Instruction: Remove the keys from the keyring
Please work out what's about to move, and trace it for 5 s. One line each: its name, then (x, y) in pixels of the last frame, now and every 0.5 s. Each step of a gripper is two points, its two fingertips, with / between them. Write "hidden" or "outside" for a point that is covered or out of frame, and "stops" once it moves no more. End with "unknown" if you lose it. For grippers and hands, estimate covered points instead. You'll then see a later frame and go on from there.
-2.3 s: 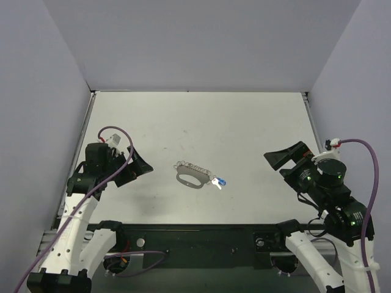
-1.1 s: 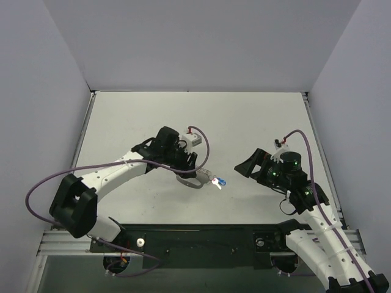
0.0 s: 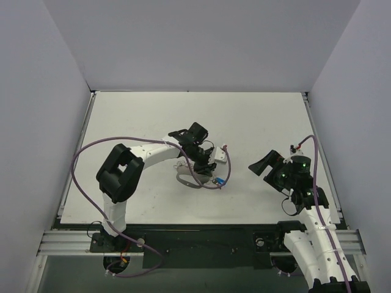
metal keyring holder plate with rings: (192, 175) (191, 175) (190, 175) (189, 175) (188, 177) (189, 178) (196, 178) (203, 178) (212, 178) (208, 180) (211, 182)
key with blue tag: (219, 183) (219, 182) (218, 180) (216, 180) (217, 181) (218, 182) hidden hidden hidden (211, 172) (213, 171)
robot's left gripper: (213, 171)/(212, 176) (212, 173)/(211, 178) (211, 174)/(209, 179) (210, 175)/(209, 179) (210, 176)/(209, 177) (211, 178)/(211, 178) (212, 178)/(212, 178) (214, 176)/(214, 176) (214, 171)/(214, 171) (210, 169)/(210, 169) (209, 168)/(209, 168)
robot's right gripper: (250, 167)/(265, 178) (250, 166)/(264, 177) (250, 166)/(263, 177) (249, 166)/(263, 177) (249, 166)/(263, 177) (250, 166)/(263, 177) (248, 159)/(256, 170) (243, 153)/(247, 161) (234, 149)/(234, 154) (228, 153)/(227, 155) (220, 170)/(224, 168)

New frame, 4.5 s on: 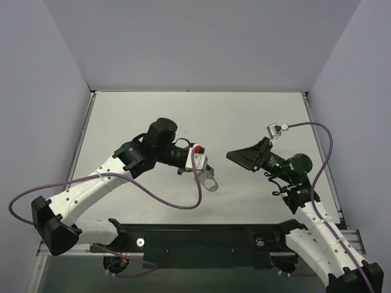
metal keyring holder plate with rings: (208, 180) (211, 182) (215, 180) (217, 177) (217, 179) (218, 183) (220, 184) (221, 184) (223, 184) (226, 184) (227, 183)
key with blue tag: (211, 172) (213, 172) (214, 169) (216, 166) (218, 168) (219, 170) (221, 172) (221, 172) (222, 171) (225, 171) (226, 169)
robot's left gripper: (210, 169)/(210, 169) (209, 168)/(209, 168) (209, 163)/(209, 163) (212, 161)/(212, 161) (213, 164)/(213, 164) (214, 164)/(214, 164) (216, 166)/(216, 166) (217, 167)/(217, 167) (219, 167)/(219, 167) (222, 166)/(222, 166) (222, 163)/(222, 163)
robot's right gripper: (228, 153)/(227, 155) (220, 170)/(224, 168) (222, 169)/(227, 163) (221, 171)/(225, 165) (224, 169)/(228, 162) (223, 168)/(225, 162) (222, 168)/(224, 163) (223, 167)/(223, 165) (224, 167)/(225, 166) (227, 166)/(228, 165) (229, 165)/(229, 163)

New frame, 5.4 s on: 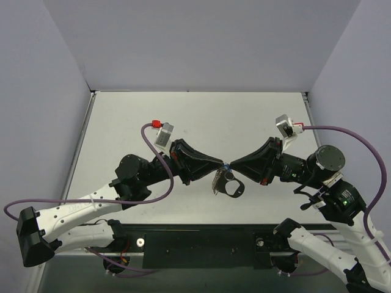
metal keyring holder plate with rings: (228, 183) (231, 182) (232, 184) (225, 178) (216, 170) (213, 173) (212, 173) (214, 168) (211, 164) (207, 159) (202, 154)
key with blue tag: (227, 168) (231, 168) (233, 171) (227, 165) (220, 157) (220, 158) (220, 157) (218, 153) (217, 150) (216, 147) (214, 144)
robot's left gripper: (222, 162)/(222, 162) (225, 160)/(225, 160) (231, 164)/(231, 164) (221, 156)/(221, 156) (215, 149)/(215, 149) (214, 147)/(214, 147) (215, 146)/(215, 146) (212, 141)/(212, 141) (205, 132)/(205, 132) stops
robot's right gripper: (229, 164)/(230, 163) (233, 163)/(233, 162) (243, 165)/(244, 159) (236, 162)/(238, 154) (228, 160)/(230, 153) (225, 154)/(226, 149) (223, 149)/(223, 148) (220, 144)/(220, 143) (214, 131)/(215, 131) (213, 128)/(213, 128) (212, 129)/(213, 128)

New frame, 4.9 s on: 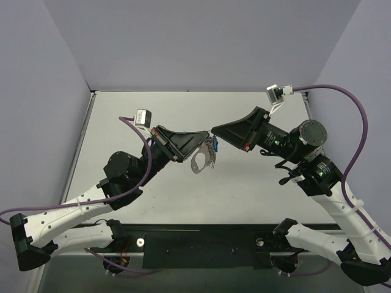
metal keyring holder plate with rings: (204, 156) (206, 155) (208, 155) (207, 153) (203, 155) (201, 157) (200, 160) (199, 162) (200, 171) stops
key with blue tag: (215, 144) (214, 146) (214, 147) (213, 146) (211, 147) (207, 149) (206, 152) (205, 154) (207, 157) stops
robot's left gripper: (207, 133)/(207, 133) (209, 135)/(209, 135) (211, 136)/(211, 136) (209, 133)/(209, 133) (205, 136)/(205, 136) (199, 143)/(202, 142) (197, 138)/(201, 138) (189, 134)/(194, 138) (191, 142)/(196, 153) (198, 143)/(200, 154) (202, 147)/(203, 155)
robot's right gripper: (212, 129)/(213, 128) (214, 131)/(215, 131) (216, 134)/(217, 133) (213, 130)/(214, 129) (211, 130)/(211, 130) (206, 135)/(207, 135) (205, 136)/(206, 136) (202, 139)/(202, 139) (204, 141)/(204, 141) stops

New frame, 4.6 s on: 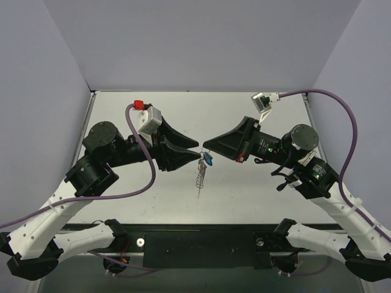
metal keyring holder plate with rings: (201, 174) (202, 172) (203, 171) (203, 170) (202, 164) (207, 162) (210, 162) (210, 167) (205, 168) (196, 165) (185, 174)
key with blue tag: (208, 157) (208, 157) (210, 157) (211, 152) (211, 147) (212, 148) (213, 164) (209, 197) (205, 197) stops
robot's left gripper: (198, 143)/(201, 154) (203, 148)/(204, 156) (205, 154)/(205, 154) (206, 148)/(206, 148) (205, 140)/(205, 140) (208, 141)/(208, 141) (209, 142)/(209, 142) (210, 150)/(210, 150) (206, 149)/(206, 149) (191, 151)/(191, 151) (179, 162)/(179, 162)
robot's right gripper: (204, 143)/(205, 142) (204, 142)/(204, 141) (204, 141)/(204, 141) (210, 137)/(210, 137) (213, 136)/(214, 135) (216, 135)/(216, 134) (216, 137)/(217, 137) (230, 149)/(236, 141) (222, 154)/(236, 149) (220, 171)/(236, 172) (209, 181)/(219, 181)

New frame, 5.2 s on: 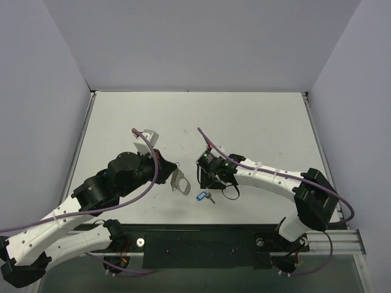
metal keyring holder plate with rings: (180, 181) (178, 182) (180, 179) (181, 179) (183, 178) (180, 181) (175, 181) (175, 182) (177, 182) (174, 180) (170, 178)
key with blue tag: (205, 197) (205, 197) (205, 197) (203, 196) (203, 195) (202, 196) (203, 196) (210, 191) (224, 181) stops
robot's left gripper: (176, 165)/(176, 165) (175, 166)/(175, 166) (176, 167)/(176, 167) (176, 167)/(176, 167) (176, 167)/(176, 167) (175, 167)/(175, 167) (171, 167)/(171, 167) (170, 169)/(170, 169) (170, 170)/(170, 170) (171, 166)/(171, 166) (167, 160)/(167, 160)
robot's right gripper: (204, 187)/(214, 187) (202, 191)/(211, 191) (204, 189)/(210, 189) (205, 191)/(208, 191) (207, 193)/(209, 193) (201, 195)/(210, 195) (195, 198)/(202, 197) (200, 195)/(203, 195) (220, 181)/(223, 181) (226, 170)/(229, 170) (234, 167)/(239, 167)

